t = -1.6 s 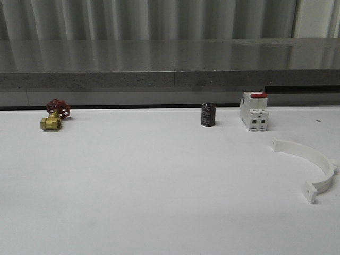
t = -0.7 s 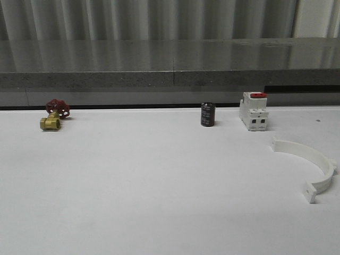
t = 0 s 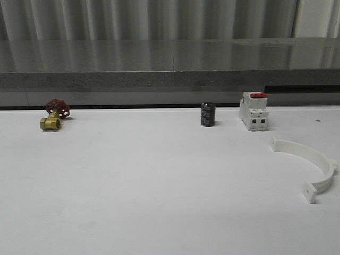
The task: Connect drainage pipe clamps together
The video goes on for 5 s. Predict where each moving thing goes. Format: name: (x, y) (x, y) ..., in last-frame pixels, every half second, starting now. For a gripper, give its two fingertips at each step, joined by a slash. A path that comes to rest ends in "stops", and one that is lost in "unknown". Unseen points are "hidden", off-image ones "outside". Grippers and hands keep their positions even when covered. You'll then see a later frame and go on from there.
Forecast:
white half-ring pipe clamp: hidden hidden hidden hidden hidden hidden hidden hidden (48, 108) (123, 127) (132, 158)
robot's left gripper: outside outside outside outside outside outside outside outside (20, 109)/(30, 108) (98, 126)/(108, 125) (106, 164)/(117, 163)

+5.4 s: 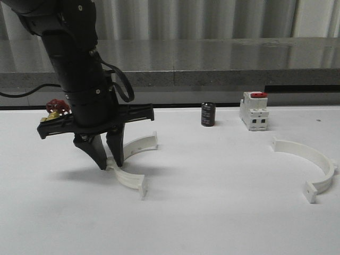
robot's left gripper: (107, 168)/(118, 166) (97, 160)/(136, 156) (32, 33)/(74, 29) outside outside outside stops
robot's right gripper: outside outside outside outside outside outside outside outside outside outside (328, 147)/outside

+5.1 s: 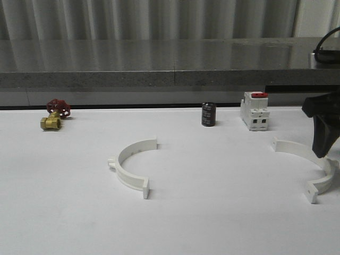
white half-ring pipe clamp: (307, 169) (306, 170) (306, 170) (296, 159) (250, 145) (213, 146) (196, 154) (179, 163) (172, 167) stops
robot's right gripper: (326, 154)/outside (322, 168)/outside (328, 167)/outside (323, 162)/(337, 164) (259, 142)/(272, 145) (211, 148)/(224, 149) (192, 157)/(204, 158) (186, 163)/(199, 164) (183, 160)/(196, 162) (169, 157)/(204, 161) (170, 108)/(204, 112)

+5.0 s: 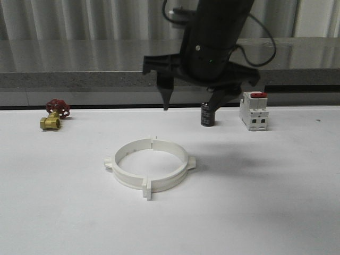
robot's right gripper: (170, 108)/(204, 112) (296, 57)/outside outside outside outside outside outside outside outside stops

